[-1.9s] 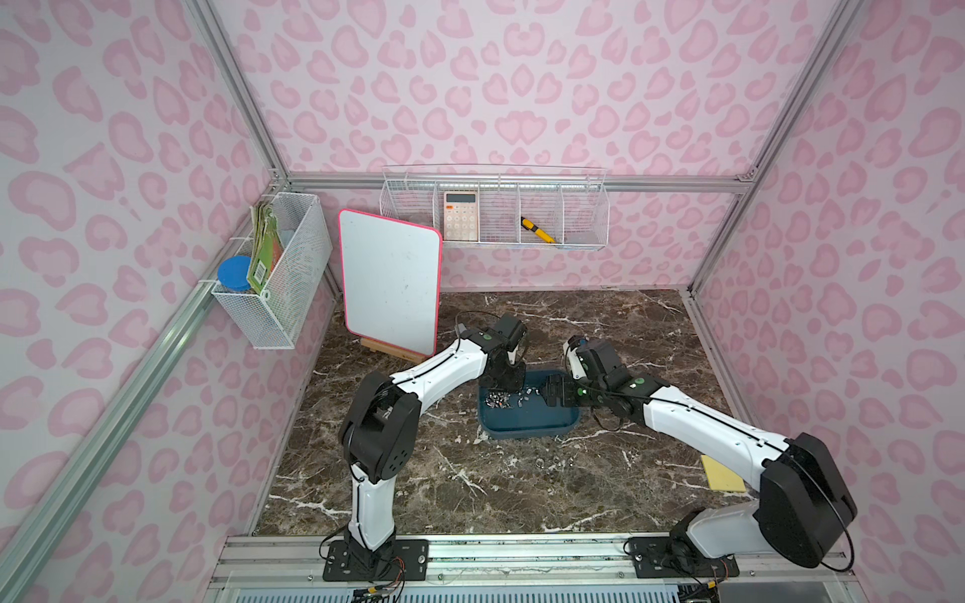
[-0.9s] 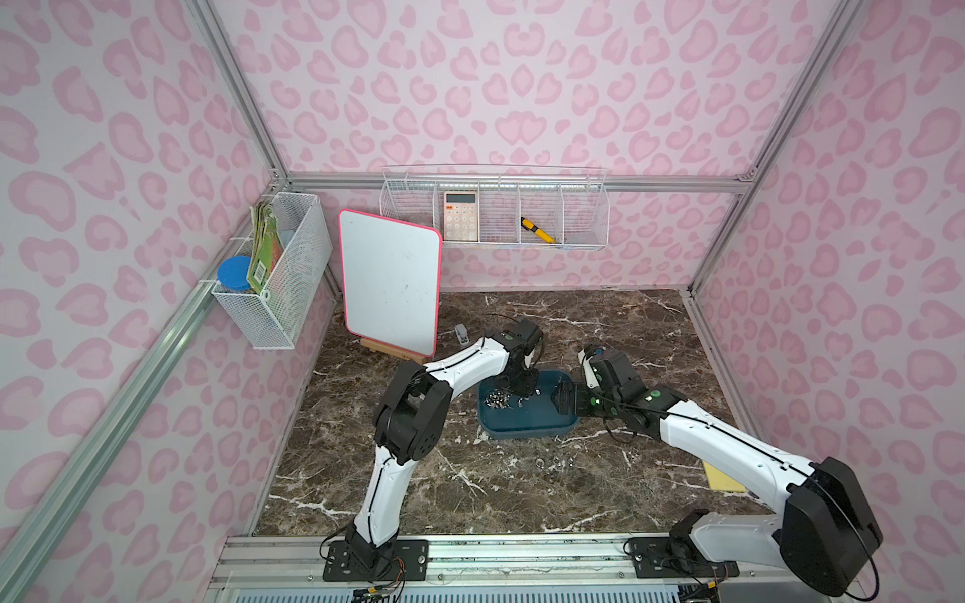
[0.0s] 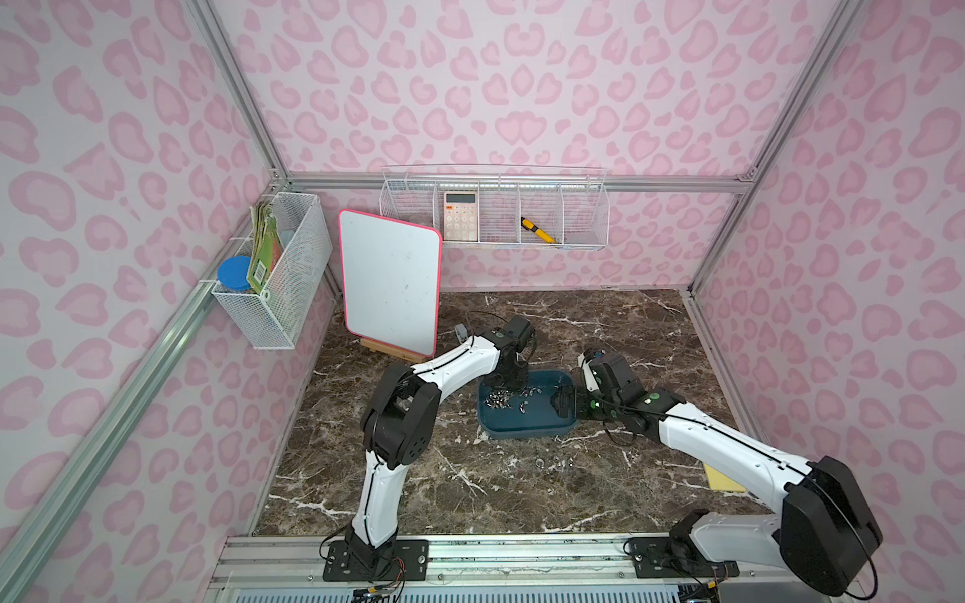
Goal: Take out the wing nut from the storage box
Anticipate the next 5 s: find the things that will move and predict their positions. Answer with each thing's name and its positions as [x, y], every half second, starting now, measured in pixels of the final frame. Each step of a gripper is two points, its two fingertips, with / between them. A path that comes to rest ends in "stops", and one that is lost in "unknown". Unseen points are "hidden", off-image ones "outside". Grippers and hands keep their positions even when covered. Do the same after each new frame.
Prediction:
small metal wing nut: [525, 396] hidden hidden hidden hidden [525, 396] [525, 396] [525, 396] [531, 391] [537, 385] [540, 380]
robot's left gripper: [507, 387]/[517, 387] [519, 403]/[529, 405] [513, 392]/[523, 392] [513, 398]/[523, 399] [516, 399]/[524, 401] [518, 395]/[527, 396] [519, 395]/[527, 397] [520, 398]/[522, 399] [526, 389]/[528, 389] [535, 384]/[537, 384] [537, 385]/[540, 385]
robot's right gripper: [552, 400]/[585, 402] [552, 401]/[584, 403] [551, 402]/[583, 404] [551, 402]/[584, 404] [551, 402]/[584, 404] [551, 402]/[583, 405] [551, 403]/[583, 405] [548, 400]/[580, 402] [542, 384]/[556, 388] [538, 380]/[544, 383] [542, 379]/[545, 382]

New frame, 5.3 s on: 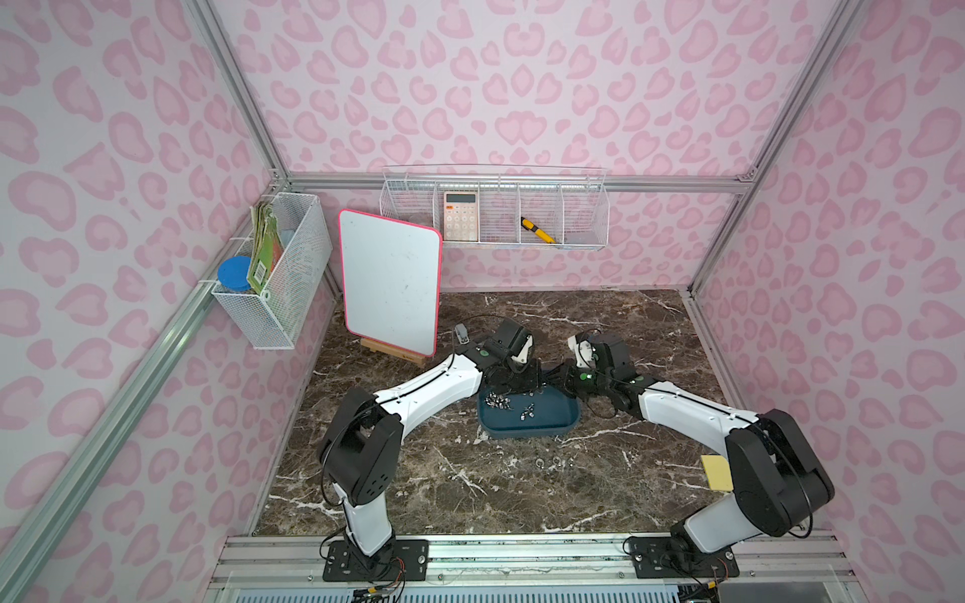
small metal wing nut: [541, 378] [541, 378] [541, 378] [541, 378] [541, 378] [541, 378] [544, 380] [562, 400] [578, 437] [584, 464] [584, 464]
robot's left gripper: [539, 385]/[541, 384] [538, 386]/[541, 386] [538, 385]/[541, 385] [538, 385]/[541, 384] [538, 384]/[540, 384] [539, 384]/[542, 384] [537, 384]/[542, 383] [509, 376]/[532, 371] [479, 376]/[513, 367] stops
robot's right gripper: [541, 378]/[544, 379] [541, 379]/[542, 379] [543, 381]/[546, 384] [542, 381]/[544, 383] [542, 381]/[543, 381] [543, 380]/[544, 382] [543, 380]/[544, 381] [563, 390]/[564, 390] [587, 448]/[588, 448] [584, 455]/[585, 455] [570, 432]/[588, 433]

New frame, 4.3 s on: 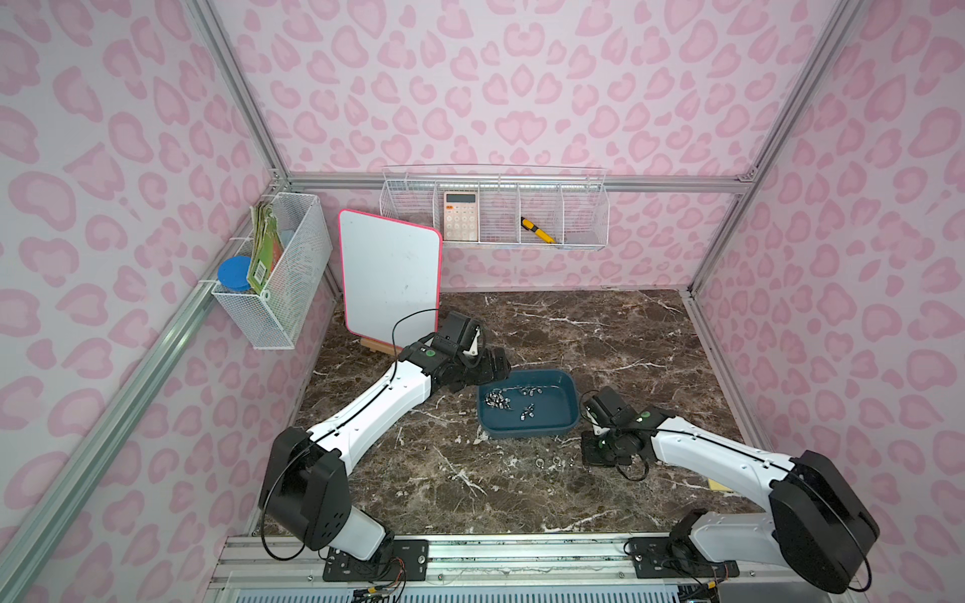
robot's left gripper: [476, 378]/[510, 369] [472, 379]/[507, 370] [472, 378]/[504, 369] [451, 385]/[486, 375] [439, 396]/[476, 385] [433, 399]/[471, 389] [431, 400]/[469, 390] [431, 402]/[469, 391] [430, 402]/[469, 392] [438, 398]/[473, 387] [465, 382]/[483, 370]
robot's right gripper: [586, 457]/[587, 457] [578, 448]/[589, 449] [551, 403]/[570, 402] [521, 389]/[534, 392] [521, 393]/[531, 401] [518, 381]/[526, 390] [519, 385]/[524, 390] [515, 389]/[523, 397] [521, 392]/[522, 393] [523, 387]/[524, 388] [521, 378]/[522, 378]

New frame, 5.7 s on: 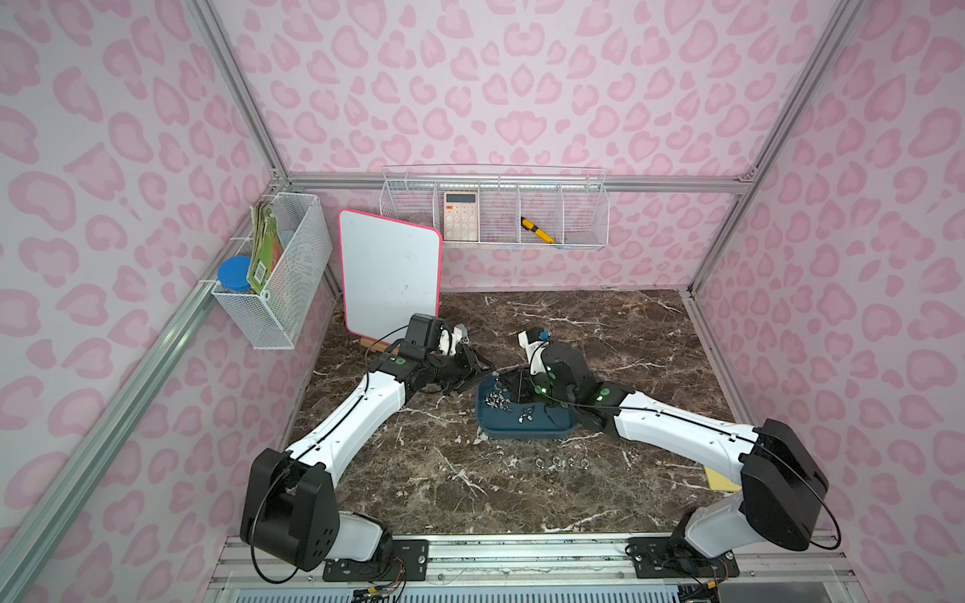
small metal wing nut: [496, 375] [495, 372] [494, 378] [510, 425] [522, 453] [524, 460] stops
robot's left gripper: [486, 377]/[495, 368] [491, 374]/[495, 370] [493, 378]/[495, 377] [510, 420]/[512, 420] [525, 447]/[527, 447] [526, 455]/[528, 455] [520, 449]/[535, 448] [492, 411]/[515, 408] [507, 390]/[524, 390] [529, 385]/[541, 386] [533, 391]/[544, 391]
robot's right gripper: [500, 377]/[501, 377] [496, 377]/[497, 376] [504, 377]/[518, 377] [556, 381]/[585, 386] [576, 395]/[607, 402] [577, 398]/[609, 404] [572, 396]/[604, 402] [550, 394]/[583, 396] [559, 388]/[592, 392] [575, 387]/[608, 394] [578, 389]/[611, 396]

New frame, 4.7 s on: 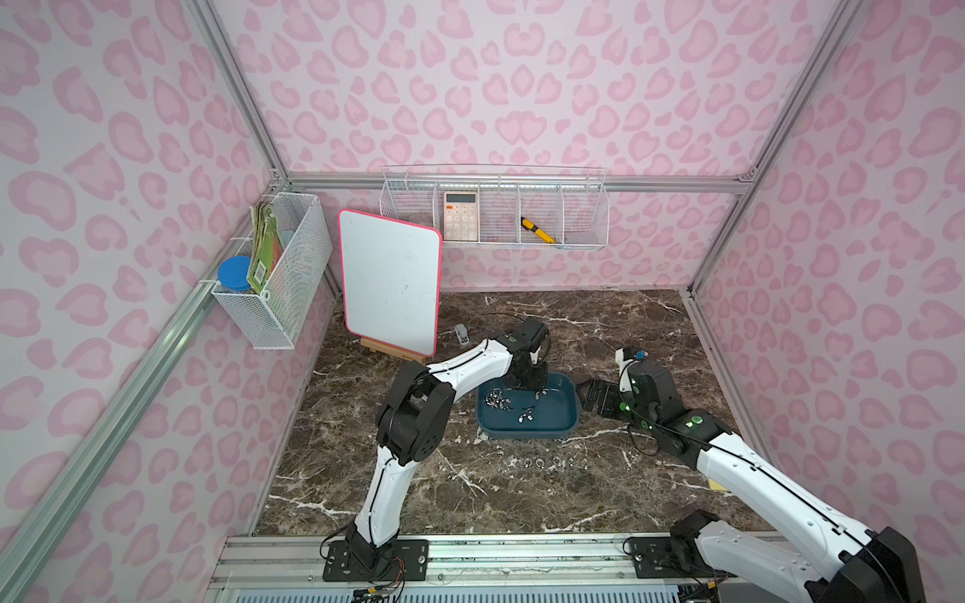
robot's left gripper: [531, 387]/[543, 388] [532, 392]/[543, 393] [538, 390]/[539, 390] [539, 391]/[541, 391] [549, 396]/[552, 396] [554, 397]/[556, 397] [551, 398]/[558, 398] [522, 391]/[552, 388] [492, 387]/[529, 380] [481, 387]/[519, 378] [478, 390]/[516, 381]
robot's right gripper: [578, 387]/[610, 395] [578, 389]/[610, 397] [577, 393]/[610, 400] [565, 388]/[588, 392] [556, 384]/[564, 386] [554, 386]/[558, 387] [556, 388]/[557, 388] [572, 394]/[572, 395] [598, 444]/[599, 444] [596, 453]/[597, 454] [589, 452]/[598, 453]

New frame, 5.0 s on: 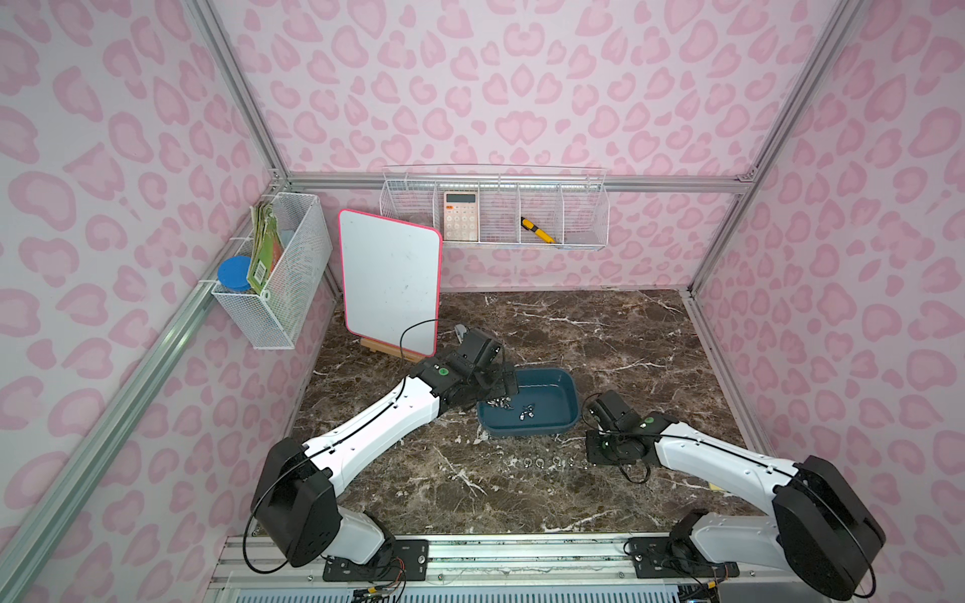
robot's left gripper: [478, 390]/[516, 381] [472, 389]/[510, 380] [484, 391]/[502, 389] [493, 389]/[504, 389] [496, 396]/[505, 396] [495, 398]/[502, 398] [497, 395]/[499, 395] [498, 405]/[500, 405] [503, 410]/[505, 410] [518, 394]/[520, 394] [524, 394]/[526, 394]
robot's right gripper: [589, 452]/[598, 453] [568, 418]/[599, 419] [554, 398]/[588, 397] [554, 393]/[589, 392] [557, 391]/[592, 391] [557, 392]/[592, 392] [557, 393]/[591, 393] [547, 396]/[580, 394] [541, 405]/[573, 401] [546, 405]/[580, 403] [554, 403]/[588, 402]

